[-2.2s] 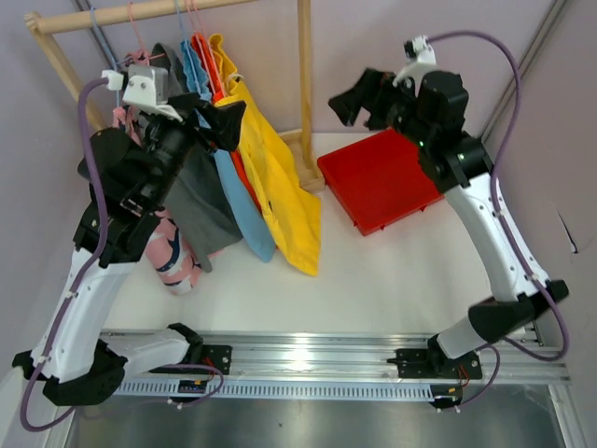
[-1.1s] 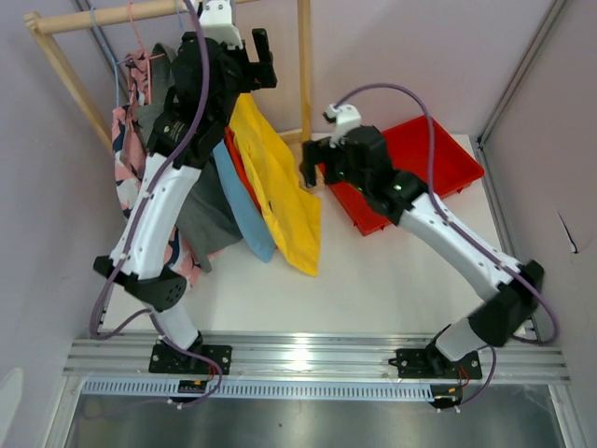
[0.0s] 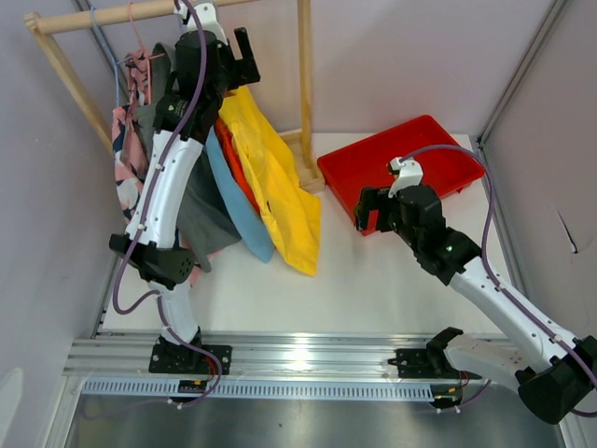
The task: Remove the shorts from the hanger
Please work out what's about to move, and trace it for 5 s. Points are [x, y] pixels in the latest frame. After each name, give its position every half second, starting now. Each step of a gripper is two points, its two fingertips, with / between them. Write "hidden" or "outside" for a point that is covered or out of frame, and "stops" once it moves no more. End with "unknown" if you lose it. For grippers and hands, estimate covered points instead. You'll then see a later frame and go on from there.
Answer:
yellow shorts: [272, 173] [272, 172] [270, 169] [265, 158] [262, 173] [263, 178] [263, 182] [267, 173] [278, 179] [330, 171] [396, 132]
orange shorts: [233, 145] [233, 145] [231, 146] [229, 144] [226, 143] [230, 145] [233, 149] [235, 151] [236, 151] [241, 154] [241, 154]
light blue shorts: [229, 168] [227, 168] [224, 168] [221, 168] [216, 168] [218, 169] stops
pink wire hanger: [216, 75] [221, 74] [231, 71] [240, 63] [253, 79] [245, 86] [230, 91] [225, 90] [231, 112] [230, 171] [225, 168]
robot's left gripper: [216, 68]/[251, 61] [223, 67]/[246, 62] [236, 63]/[236, 63] [243, 46]/[243, 46] [256, 75]/[256, 75] [246, 84]/[246, 84] [239, 93]/[239, 93] [234, 86]/[234, 86] [237, 81]/[237, 81] [231, 159]/[231, 159] [234, 156]/[234, 156]
robot's right gripper: [355, 208]/[388, 203] [355, 212]/[388, 207] [354, 218]/[386, 214] [353, 219]/[385, 216] [310, 235]/[340, 218] [236, 212]/[274, 190] [262, 189]/[262, 189] [271, 222]/[271, 222] [291, 253]/[291, 253] [365, 84]/[365, 84] [457, 22]/[457, 22]

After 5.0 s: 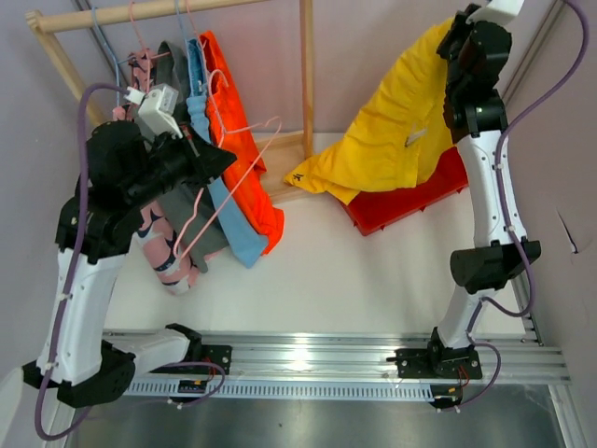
yellow shorts: [396, 131] [389, 164] stops
pink wire hanger: [225, 171] [237, 106] [252, 71] [251, 73] [250, 74] [255, 73] [247, 73] stops
robot's left gripper: [234, 156]/[234, 156] [245, 80]/[245, 80] [257, 54]/[257, 54] [244, 46]/[244, 46] [243, 56]/[268, 47] [205, 42]/[233, 33] [203, 63]/[229, 54] [204, 74]/[230, 66] [211, 78]/[229, 72] [207, 69]/[216, 65] [212, 63]/[212, 63]
robot's right gripper: [457, 22]/[457, 22] [381, 165]/[411, 172] [354, 214]/[382, 215] [341, 226]/[368, 223] [336, 229]/[363, 226] [333, 237]/[361, 233] [339, 240]/[367, 237] stops

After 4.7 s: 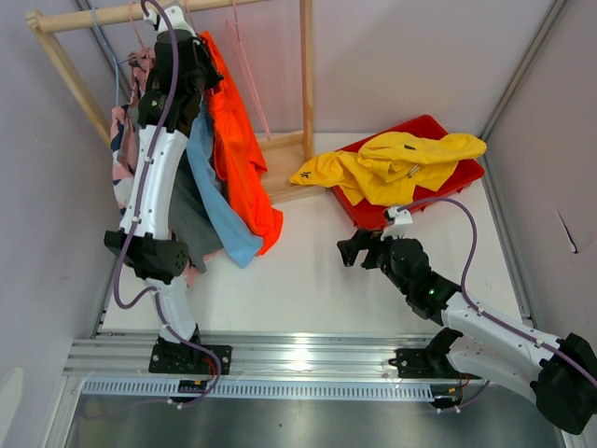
orange shorts: [239, 152] [239, 141] [237, 148] [237, 149] [232, 148] [232, 162] [253, 203] [309, 160] [393, 148] [410, 164] [409, 166]
pink wire hanger: [205, 77] [206, 62] [208, 66] [206, 74] [195, 81] [193, 102] [198, 129] [196, 166] [205, 138] [208, 84] [215, 78]
robot's left gripper: [210, 66]/[210, 66] [210, 52]/[210, 52] [215, 64]/[215, 64] [214, 68]/[214, 68] [202, 84]/[202, 84] [187, 75]/[187, 75] [205, 96]/[205, 96] [199, 142]/[199, 142] [209, 121]/[209, 121] [206, 58]/[206, 58] [223, 52]/[223, 52]
robot's right gripper: [339, 242]/[367, 239] [339, 243]/[366, 240] [269, 233]/[303, 208] [213, 217]/[249, 191] [241, 184]/[241, 184] [255, 261]/[255, 261] [270, 202]/[270, 202] [326, 91]/[326, 91] [468, 28]/[469, 28] [378, 173]/[409, 180] [348, 188]/[379, 188]

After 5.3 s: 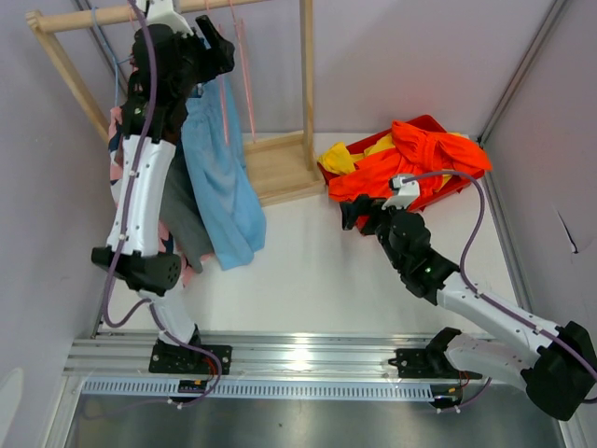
light blue shorts: [222, 164] [222, 164] [222, 164] [222, 163] [221, 163] [221, 179] [224, 179] [226, 170] [243, 195] [277, 189] [335, 172]
pink wire hanger: [220, 77] [228, 77] [226, 77] [225, 77] [226, 77] [230, 78] [235, 75] [236, 72] [237, 72] [233, 73] [224, 75]
blue wire hanger: [188, 80] [188, 80] [190, 80] [191, 79] [192, 80] [199, 100] [197, 105] [192, 105] [187, 122] [193, 176] [191, 181]
robot's left gripper: [204, 55]/[231, 46] [143, 47]/[176, 36] [179, 74]/[207, 65] [193, 69]/[193, 69] [183, 47]/[183, 47] [203, 93]/[203, 93] [198, 99]/[198, 99] [194, 106]/[194, 106] [182, 83]/[182, 83] [192, 154]/[192, 154] [184, 165]/[184, 165]
robot's right gripper: [342, 202]/[374, 201] [343, 210]/[375, 208] [350, 217]/[383, 215] [352, 221]/[385, 220] [334, 229]/[366, 221] [232, 245]/[266, 219] [180, 224]/[217, 198] [226, 235]/[226, 235] [260, 275]/[260, 275] [296, 142]/[297, 141] [423, 39]/[423, 39]

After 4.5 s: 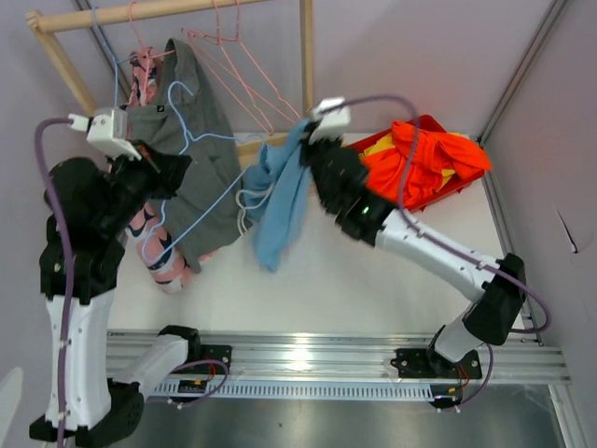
light blue shorts: [282, 187] [340, 170] [371, 170] [381, 180] stops
blue wire hanger: [193, 184] [190, 181] [189, 139] [189, 81] [196, 80] [195, 85] stops
robot's left gripper: [189, 156]/[189, 156] [184, 164]/[184, 164] [183, 110]/[183, 110] [174, 44]/[174, 44] [188, 53]/[188, 53] [140, 72]/[171, 64] [104, 67]/[134, 56] [129, 73]/[147, 66] [138, 76]/[152, 71] [152, 76]/[152, 76] [155, 62]/[155, 62]
robot's right gripper: [307, 125]/[307, 125] [422, 48]/[422, 49] [368, 182]/[399, 187] [342, 229]/[371, 228] [343, 228]/[371, 227] [343, 229]/[371, 228] [341, 231]/[369, 229] stops

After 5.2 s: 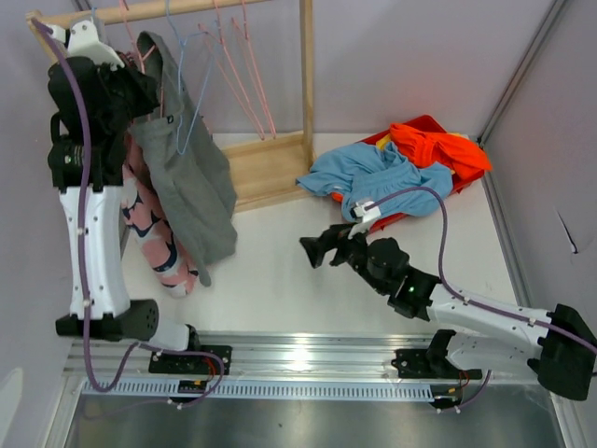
grey shorts: [187, 163] [187, 181] [187, 183] [190, 183] [235, 214] [247, 215] [336, 141] [388, 172] [385, 182] stops
pink wire hanger: [232, 76] [234, 76] [234, 75] [235, 75] [233, 75] [231, 75] [237, 73] [238, 72] [228, 74] [223, 76] [218, 77]
blue wire hanger: [192, 85] [198, 85] [199, 85] [203, 85] [213, 78] [215, 76] [220, 75] [219, 75] [214, 75] [211, 78] [205, 79]
pink wire hanger: [151, 91] [163, 111] [165, 116] [163, 123] [177, 144] [182, 172] [189, 195] [172, 158] [167, 91] [179, 74] [177, 82]
robot's left gripper: [154, 79]/[154, 79] [168, 102]/[168, 102] [169, 104]/[169, 104] [163, 110]/[163, 110] [179, 119]/[179, 119] [179, 123]/[179, 123] [194, 179]/[194, 179] [176, 133]/[176, 133] [157, 58]/[157, 58] [174, 51]/[174, 51] [175, 83]/[184, 81]
robot's right gripper: [302, 237]/[330, 225] [178, 238]/[213, 207] [156, 250]/[185, 226] [179, 230]/[179, 229] [239, 282]/[239, 282] [247, 278]/[247, 278] [369, 76]/[369, 76] [377, 135]/[408, 140] [343, 228]/[370, 227] [339, 226]/[365, 225] [339, 226]/[364, 225]

